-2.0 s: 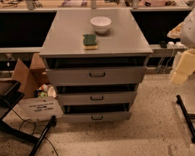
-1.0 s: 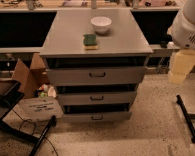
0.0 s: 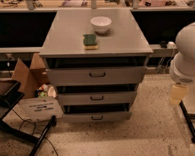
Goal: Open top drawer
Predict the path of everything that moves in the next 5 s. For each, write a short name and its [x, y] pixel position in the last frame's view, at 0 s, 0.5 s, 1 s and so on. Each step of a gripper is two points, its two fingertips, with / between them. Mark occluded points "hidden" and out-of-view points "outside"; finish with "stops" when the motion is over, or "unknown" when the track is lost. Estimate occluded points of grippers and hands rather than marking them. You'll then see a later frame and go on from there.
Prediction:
robot gripper with yellow fingers: [173, 107]/[171, 100] [165, 111]/[165, 104] [155, 116]/[155, 109] [141, 122]/[141, 116] [127, 127]/[127, 121] [125, 126]/[126, 120] [122, 127]/[123, 122] [119, 129]/[120, 123] [115, 129]/[116, 123] [116, 129]/[118, 123] [121, 126]/[122, 120]

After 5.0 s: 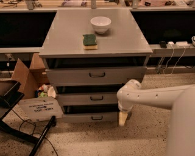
grey drawer with black handle: [96, 71] [96, 71] [96, 71] [96, 71] [96, 71] [96, 71] [97, 73] [97, 74] [97, 75] [97, 76] [97, 77]
robot gripper with yellow fingers: [121, 126]/[122, 120] [123, 114]/[123, 108] [124, 102]/[124, 96] [124, 92]/[124, 86] [121, 86]/[121, 80] [123, 84]/[122, 79] [124, 84]/[123, 81] [124, 86]/[123, 82] [126, 88]/[125, 85] [126, 90]/[125, 87] [127, 92]/[126, 88]

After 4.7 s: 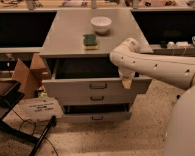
robot gripper with yellow fingers: [127, 91]/[126, 87] [127, 92]/[126, 89] [128, 94]/[127, 90] [128, 94]/[127, 90] [128, 94]/[127, 90] [128, 96]/[127, 90] [126, 101]/[126, 90] [128, 103]/[127, 92] [133, 108]/[130, 97] [136, 113]/[131, 100] [136, 111]/[132, 99]

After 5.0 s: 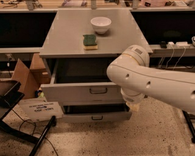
grey drawer with black handle: [97, 79] [97, 79] [97, 79] [97, 79] [97, 79] [97, 80] [97, 83] [97, 85] [98, 86] [98, 88] [98, 89]
robot gripper with yellow fingers: [136, 111]/[132, 99] [132, 108]/[130, 95] [130, 106]/[130, 94] [130, 104]/[130, 93] [130, 103]/[130, 92] [132, 107]/[132, 96] [134, 106]/[134, 98] [137, 104]/[135, 100] [138, 106]/[136, 102] [139, 109]/[137, 104] [139, 112]/[138, 107]

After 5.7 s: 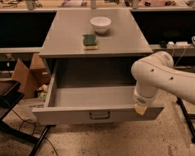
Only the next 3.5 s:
grey drawer with black handle: [98, 92] [98, 94] [98, 96] [98, 97] [98, 98] stops
robot gripper with yellow fingers: [140, 116]/[139, 112] [142, 120]/[140, 115] [143, 123]/[141, 119] [144, 126]/[142, 122] [144, 129]/[143, 124] [144, 130]/[142, 124] [139, 134]/[138, 124] [136, 138]/[135, 124]

